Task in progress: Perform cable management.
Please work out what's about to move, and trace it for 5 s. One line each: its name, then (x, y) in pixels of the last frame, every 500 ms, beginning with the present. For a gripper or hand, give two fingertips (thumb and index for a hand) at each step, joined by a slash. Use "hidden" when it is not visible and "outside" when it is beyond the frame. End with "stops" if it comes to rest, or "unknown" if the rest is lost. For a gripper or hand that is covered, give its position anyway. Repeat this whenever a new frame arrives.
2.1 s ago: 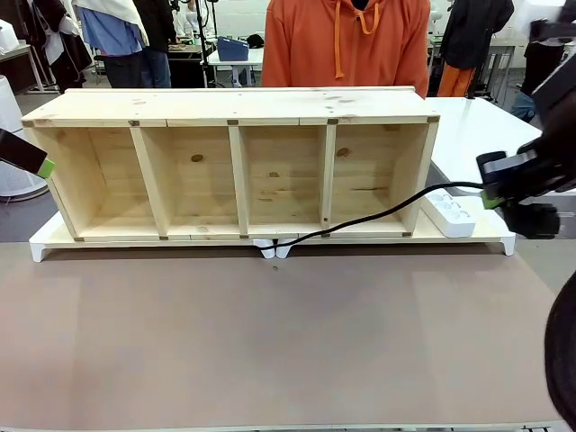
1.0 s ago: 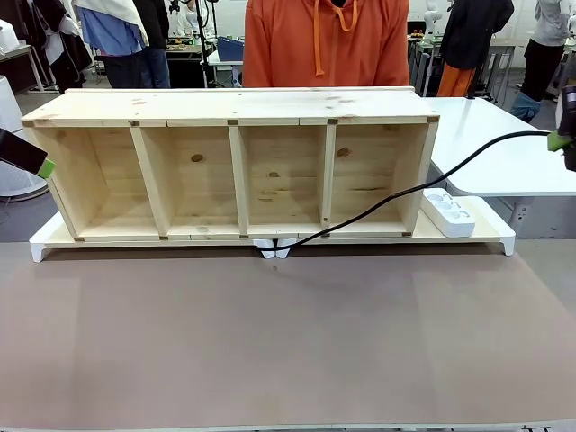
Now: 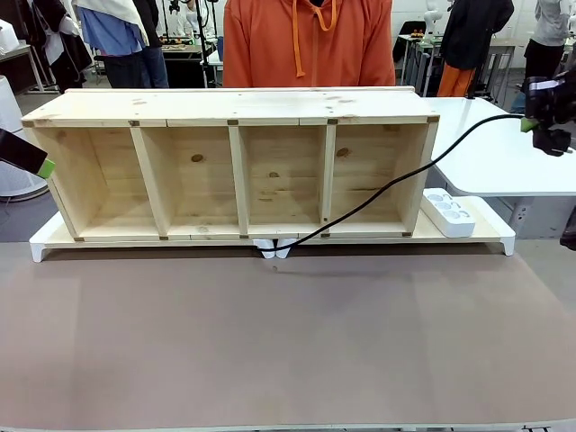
black power cable with plug: (414, 173) (412, 170) (410, 168) (409, 176) (408, 187) (406, 196) (405, 196) (406, 193) stops
robot's right gripper: (534, 127)/(524, 126) (511, 123)/(502, 122) (512, 124)/(503, 123) (511, 126)/(502, 125) (484, 134)/(476, 132) (468, 131)/(461, 130) (467, 133)/(460, 131) (472, 130)/(464, 129) (478, 125)/(471, 124) stops

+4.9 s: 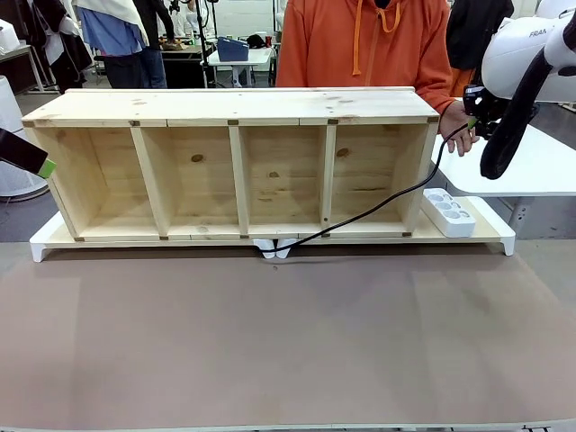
black power cable with plug: (407, 191) (407, 191) (407, 191) (405, 197) (409, 207) (406, 220) (414, 210) (422, 234) (438, 266) (405, 309) (468, 338)
human hand: (445, 140)/(452, 152) (440, 139)/(446, 148) (439, 139)/(448, 148) (438, 144)/(445, 153) (451, 157)/(457, 166) (472, 141)/(465, 160) (510, 144)/(520, 149) (542, 175)/(545, 192) (572, 181)/(574, 192) (531, 184)/(543, 192) (549, 148)/(565, 158)
robot's right gripper: (478, 127)/(471, 125) (478, 127)/(471, 125) (479, 127)/(470, 126) (492, 130)/(460, 124) (498, 128)/(456, 121) stops

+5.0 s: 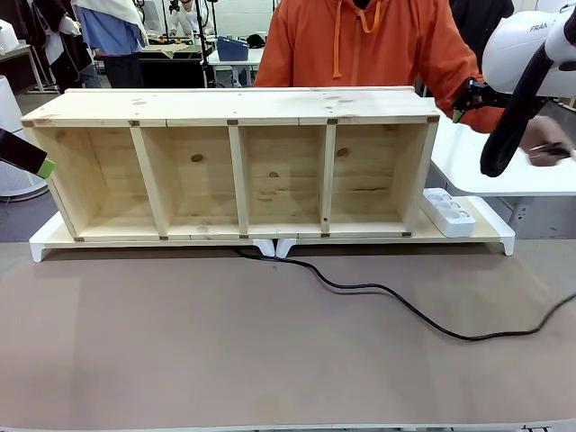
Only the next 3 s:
black power cable with plug: (468, 338) (457, 336) (446, 334) stops
human hand: (549, 148)/(565, 158) (501, 168)/(514, 179) (453, 189)/(462, 201) (443, 194)/(451, 206) (442, 195)/(450, 207) (441, 194)/(449, 204) (440, 193)/(448, 200)

